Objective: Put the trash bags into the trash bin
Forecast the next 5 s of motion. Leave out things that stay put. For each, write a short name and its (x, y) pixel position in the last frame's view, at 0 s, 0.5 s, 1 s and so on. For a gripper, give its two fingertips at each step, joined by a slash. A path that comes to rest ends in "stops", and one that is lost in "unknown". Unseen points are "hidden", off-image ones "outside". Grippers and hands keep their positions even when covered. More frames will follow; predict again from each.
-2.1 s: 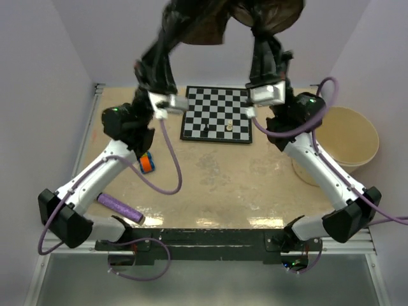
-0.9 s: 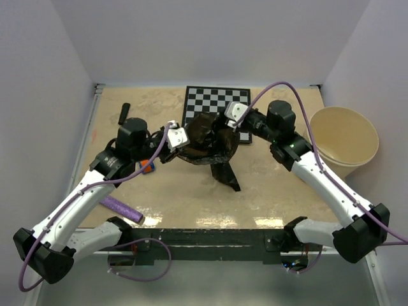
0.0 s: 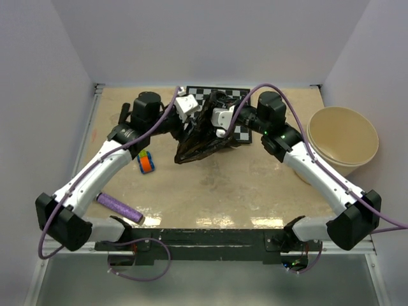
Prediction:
black trash bag: (205, 131) (201, 124) (196, 121) (195, 115) (202, 102) (207, 101) (202, 66) (195, 4) (205, 119) (214, 141) (206, 69)
black chess piece: hidden hidden hidden hidden hidden hidden hidden (206, 129) hidden hidden (226, 161)
robot's left gripper: (191, 116)/(199, 131) (199, 117)/(199, 117) (191, 105)/(191, 105) (187, 99)/(187, 99) (176, 93)/(176, 93) (156, 95)/(156, 95) (170, 67)/(170, 67) outside (189, 148)/(189, 148) (181, 137)/(181, 137) (172, 31)/(172, 31)
robot's right gripper: (214, 100)/(214, 100) (213, 106)/(224, 85) (218, 114)/(235, 98) (213, 124)/(228, 113) (226, 108)/(226, 108) (247, 108)/(247, 108) (248, 45)/(248, 45) outside (249, 132)/(249, 132) (246, 124)/(247, 124) (231, 20)/(231, 20)

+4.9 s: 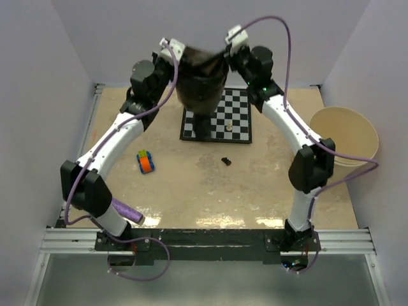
black trash bag: (201, 83) (226, 10) (220, 171) (214, 157) (202, 16) (205, 100) (217, 140) (194, 143) (175, 132) (172, 112) (173, 91)
cream trash bin: (335, 146) (335, 146) (335, 146) (335, 146) (335, 146) (335, 146) (335, 146) (335, 146) (339, 146) (324, 140) (273, 142)
robot's left gripper: (174, 54)/(174, 54) (172, 14)/(172, 14) (174, 174)/(174, 174) (180, 120)/(180, 120) outside (193, 145)/(193, 145) (183, 108)/(183, 108) (164, 93)/(164, 93) (161, 94)/(161, 94) (156, 73)/(156, 73) (146, 43)/(146, 43)
robot's right gripper: (229, 46)/(229, 46) outside (269, 170)/(269, 170) (241, 114)/(241, 114) outside (234, 123)/(234, 123) (252, 127)/(268, 107) (275, 125)/(297, 114) (301, 139)/(323, 132) (294, 145)/(294, 144) (250, 165)/(250, 164)

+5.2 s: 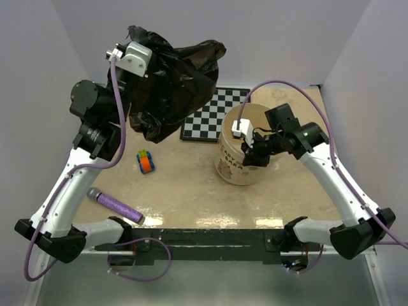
black trash bag: (172, 83) (161, 69) (148, 53) (154, 56) (190, 73) (217, 83) (209, 103) (199, 120) (201, 121) (206, 121) (210, 121)
cream trash bin: (249, 144) (230, 148) (210, 152) (199, 154) stops
robot's left gripper: (142, 31)/(142, 31) (129, 15)/(129, 15) outside outside (189, 11)/(189, 11) (185, 42)/(185, 42) (168, 60)/(168, 60) (177, 76)/(177, 76) (193, 72)/(193, 72) (196, 68)/(196, 68) (186, 88)/(186, 88)
robot's right gripper: (243, 163)/(243, 162) (204, 169)/(204, 168) (187, 176)/(187, 175) (196, 164)/(195, 143) (295, 94)/(319, 75) (302, 67)/(334, 53) (277, 83)/(303, 59) (259, 117)/(274, 91) (255, 136)/(265, 110) (256, 110)/(268, 95) (260, 102)/(260, 102)

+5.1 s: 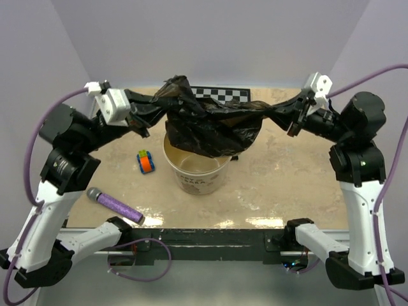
black trash bag: (212, 121) (210, 129) (202, 129) (199, 133) (198, 136) (199, 138) (200, 144) (197, 143) (194, 143) stops
cream trash bin: (199, 154) (199, 154) (199, 154) (199, 154) (199, 154) (201, 155) (204, 161) stops
robot's left gripper: (179, 97)/(179, 97) (179, 100)/(179, 100) (163, 88)/(163, 88) (163, 115)/(163, 115) (156, 115)/(156, 115) (166, 141)/(166, 141) (164, 142)/(167, 152) (159, 114)/(165, 130) (159, 113)/(164, 123) (159, 119)/(162, 125) (158, 117)/(161, 123)
robot's right gripper: (262, 107)/(262, 107) (256, 114)/(256, 114) (232, 96)/(232, 96) (230, 116)/(230, 116) (224, 111)/(224, 111) (229, 129)/(230, 128) (233, 133)/(239, 125) (228, 121)/(232, 108) (203, 137)/(203, 125) (199, 131)/(200, 119) (195, 138)/(194, 128)

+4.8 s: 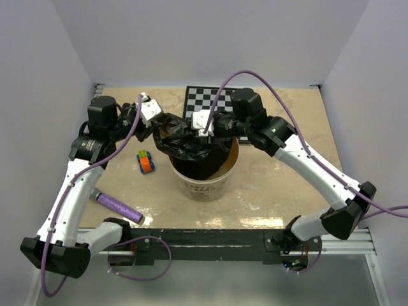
black trash bag: (193, 144) (194, 145) (195, 150) (197, 158) (195, 157) (196, 157) (196, 156) (203, 153) stops
robot's left gripper: (158, 118)/(162, 123) (157, 118)/(160, 123) (164, 143)/(164, 143) (165, 170)/(165, 170) (169, 155)/(169, 155) (168, 152)/(168, 152) (168, 152)/(168, 152) (171, 151)/(171, 151) (169, 151)/(172, 157) (157, 145)/(161, 153) (151, 126)/(155, 136)
robot's right gripper: (195, 135)/(195, 124) (195, 133)/(195, 132) (204, 179)/(204, 178) (212, 200)/(212, 200) (222, 196)/(220, 184) (226, 168)/(229, 145) (220, 148)/(222, 143) (242, 136)/(242, 136) (245, 139)/(246, 139) (242, 148)/(243, 148) (250, 149)/(256, 136)

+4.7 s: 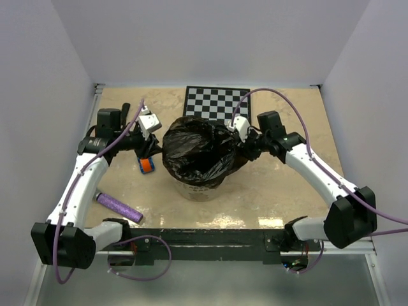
robot's left gripper: (159, 142)/(163, 149) (152, 115)/(158, 127) (187, 109)/(191, 120) (190, 118)/(190, 118) (185, 126)/(185, 126) (156, 100)/(163, 110) (189, 106)/(193, 115) (194, 111)/(196, 119) (198, 117)/(198, 120) (196, 115)/(196, 115) (196, 115)/(196, 121)
robot's right gripper: (240, 154)/(243, 148) (249, 134)/(255, 119) (240, 137)/(244, 122) (237, 139)/(241, 124) (235, 140)/(239, 127) (237, 139)/(243, 126) (237, 138)/(243, 125) (237, 138)/(243, 124) (237, 137)/(243, 124) (237, 137)/(243, 124) (225, 123)/(233, 102)

